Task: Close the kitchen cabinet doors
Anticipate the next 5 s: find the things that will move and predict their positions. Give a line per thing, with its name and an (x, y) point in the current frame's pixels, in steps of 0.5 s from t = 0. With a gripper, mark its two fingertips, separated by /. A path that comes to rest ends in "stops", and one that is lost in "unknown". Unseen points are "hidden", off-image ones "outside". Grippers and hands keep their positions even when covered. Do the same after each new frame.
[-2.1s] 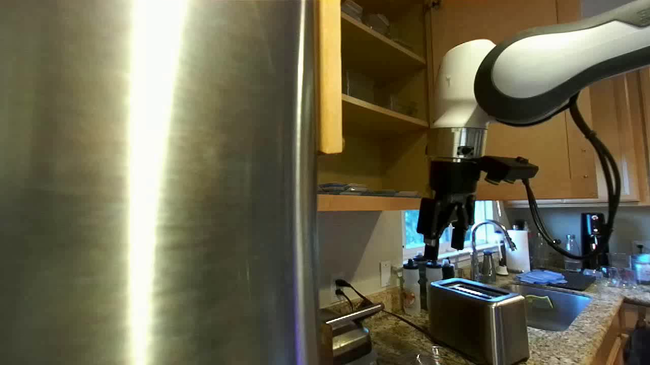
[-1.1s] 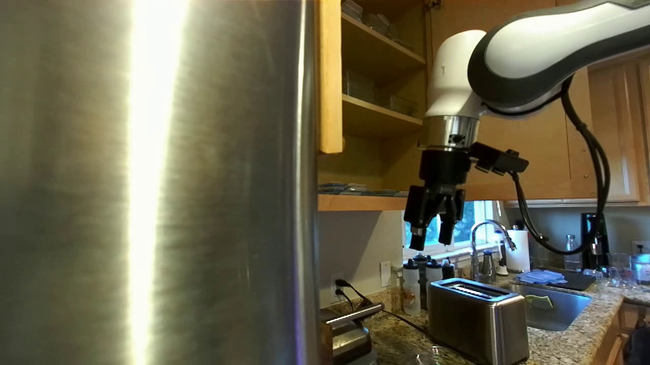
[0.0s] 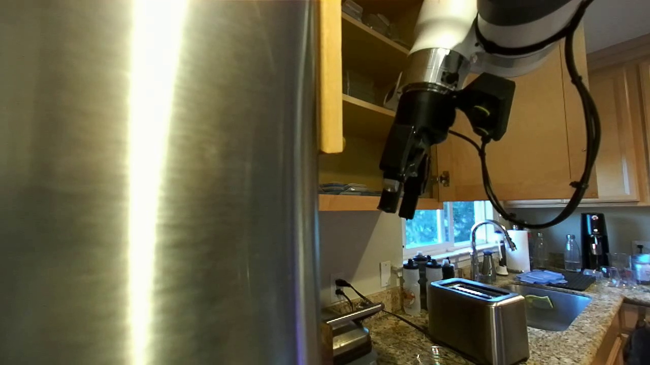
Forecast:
wooden cabinet door: (329, 73) (329, 73) (329, 73) (329, 73) (329, 73) (329, 73) (329, 73) (342, 78) (355, 82) (364, 87) (364, 92)
gripper: (404, 217)/(387, 211) (399, 216)/(385, 207) (381, 180)/(386, 154) (362, 162)/(393, 105) (342, 156)/(384, 76) (300, 122)/(323, 24) (298, 111)/(306, 30) (321, 110)/(323, 41) (360, 122)/(370, 66) (416, 144)/(430, 107) (439, 158)/(440, 143)

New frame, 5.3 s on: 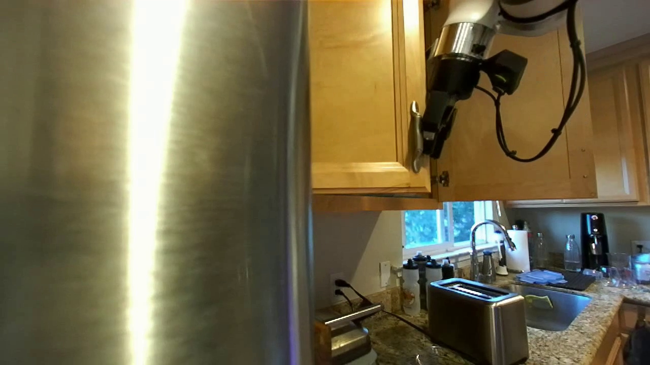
wooden cabinet door: (364, 95) (359, 96) (355, 97) (351, 97) (349, 97) (343, 98) (340, 98) (337, 98) stops
gripper: (433, 157)/(424, 156) (436, 149)/(417, 162) (446, 156)/(430, 174) (416, 153)/(396, 164) (362, 150)/(332, 150) (327, 160)/(313, 158) (325, 164)/(317, 164) (358, 170)/(334, 165) (417, 171)/(387, 168) (460, 170)/(426, 168) (509, 168)/(469, 167)

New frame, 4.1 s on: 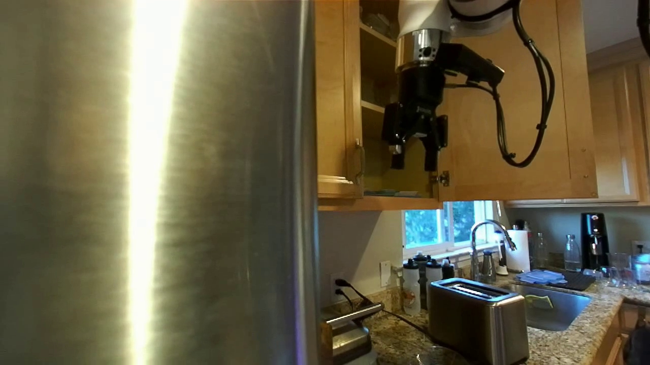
gripper: (428, 172)/(398, 170) (474, 169)/(438, 167) (513, 168)/(472, 167) (515, 168)/(471, 169) (541, 173)/(495, 176) (569, 180)/(522, 183) (608, 172)/(559, 177) (598, 173)/(563, 175) (593, 172)/(564, 174) (594, 171)/(565, 174) (599, 174)/(573, 178)

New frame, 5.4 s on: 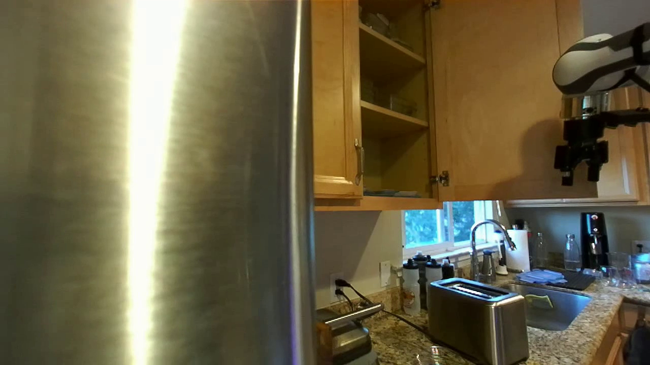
gripper: (592, 181)/(569, 186) (593, 183)/(570, 188) (588, 178)/(565, 184) (578, 172)/(555, 178) (590, 173)/(567, 179) (590, 174)/(567, 181) (586, 180)/(564, 186) (586, 180)/(564, 185) (591, 174)/(569, 181) (590, 172)/(570, 180) (610, 172)/(588, 181)

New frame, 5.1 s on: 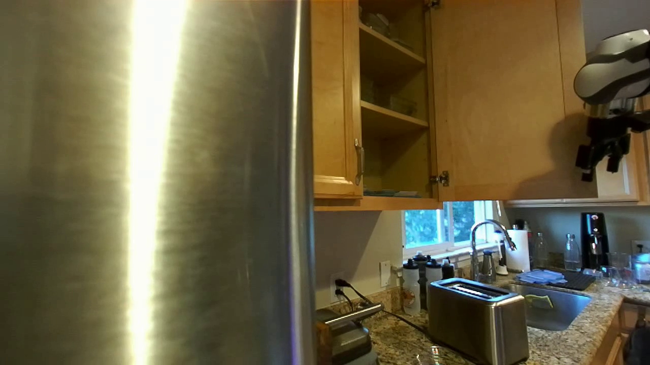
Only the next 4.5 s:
wooden cabinet door: (515, 99) (515, 99) (515, 99) (516, 99) (514, 99) (495, 99) (466, 100) (448, 101) (438, 101) (427, 101)
gripper: (611, 171)/(588, 180) (597, 165)/(575, 176) (592, 164)/(572, 176) (592, 164)/(575, 177) (596, 160)/(584, 174) (568, 147)/(565, 163) (498, 140)/(506, 157) (502, 162)/(510, 177) (525, 190)/(526, 204) (542, 217)/(547, 230)

